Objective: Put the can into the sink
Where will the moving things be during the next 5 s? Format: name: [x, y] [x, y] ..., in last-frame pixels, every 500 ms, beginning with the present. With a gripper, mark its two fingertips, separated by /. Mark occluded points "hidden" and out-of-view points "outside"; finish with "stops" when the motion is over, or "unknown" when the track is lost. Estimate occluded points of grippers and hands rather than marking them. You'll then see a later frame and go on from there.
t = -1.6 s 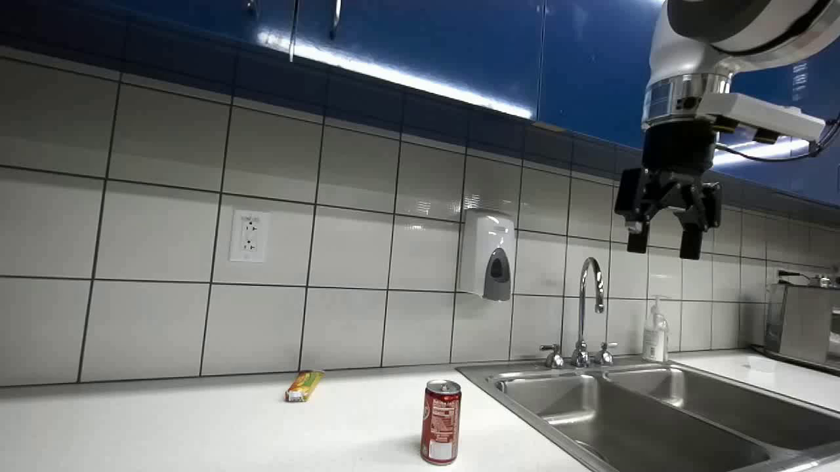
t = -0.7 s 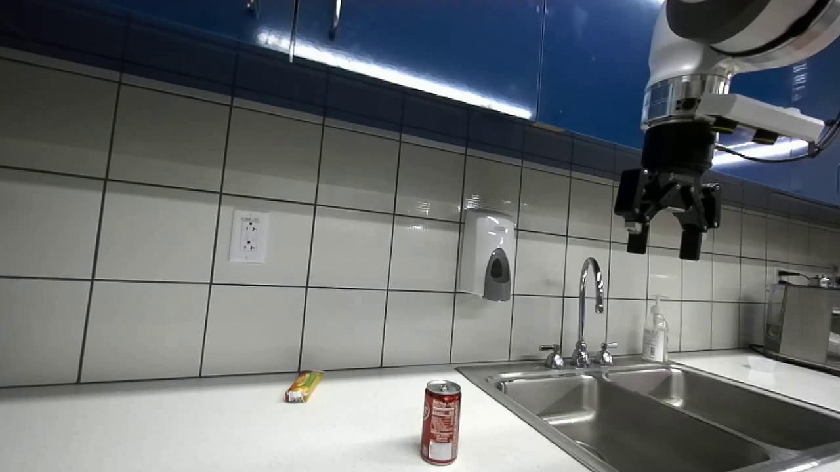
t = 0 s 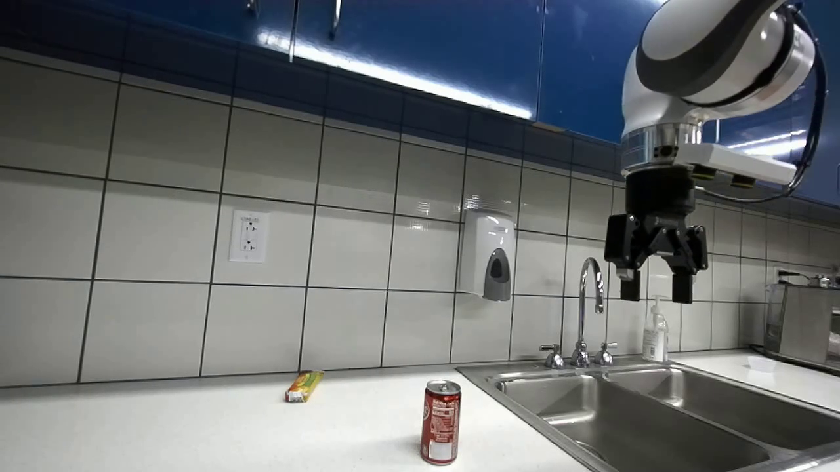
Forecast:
gripper: [677, 302]/[633, 300] [638, 341]/[599, 344] [591, 350]/[556, 356] [545, 354]/[510, 359] [509, 364]/[474, 370] [485, 378]/[449, 385] [470, 394]/[433, 402] [466, 399]/[428, 408] [467, 404]/[429, 413] [467, 407]/[429, 416] [460, 403]/[421, 416]

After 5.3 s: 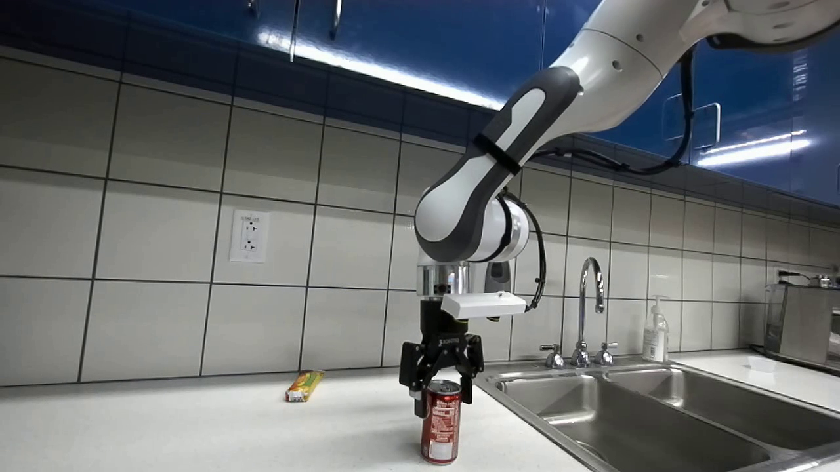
red soda can: [441, 422] [443, 421] [448, 416] [494, 385] [560, 384] [618, 395] [645, 414] [640, 444] [633, 469] [615, 460] [614, 462]
gripper: [463, 401]/[424, 414] [461, 408]/[434, 417] [464, 402]/[438, 410] [507, 375]/[482, 380] [577, 375]/[550, 379] [638, 385]/[609, 387] [663, 405]/[636, 408] [656, 437]/[632, 440] [646, 459]/[623, 463] [626, 451]/[604, 453] [626, 452]/[604, 455]

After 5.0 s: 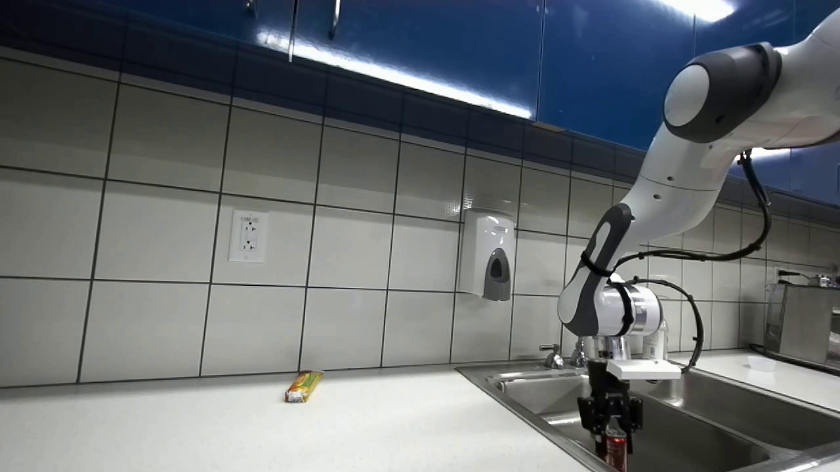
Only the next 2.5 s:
gripper: [626, 452]/[604, 455] [629, 454]/[603, 457] [630, 446]/[596, 449] [615, 394]/[584, 397] [579, 371]/[547, 377] [577, 386]/[534, 390]

